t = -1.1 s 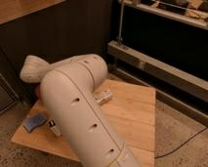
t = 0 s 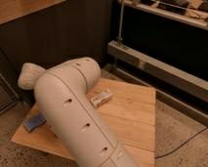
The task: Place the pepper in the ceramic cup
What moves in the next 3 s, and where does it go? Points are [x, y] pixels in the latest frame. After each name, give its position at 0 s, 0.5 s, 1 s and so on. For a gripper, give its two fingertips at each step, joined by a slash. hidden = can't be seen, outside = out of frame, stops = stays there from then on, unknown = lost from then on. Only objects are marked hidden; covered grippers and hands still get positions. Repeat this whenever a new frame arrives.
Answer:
robot's right gripper: [72, 99]/[68, 81] [71, 98]/[68, 80] [68, 93]/[69, 74] [73, 87]/[80, 68] [76, 86]/[86, 69] stops

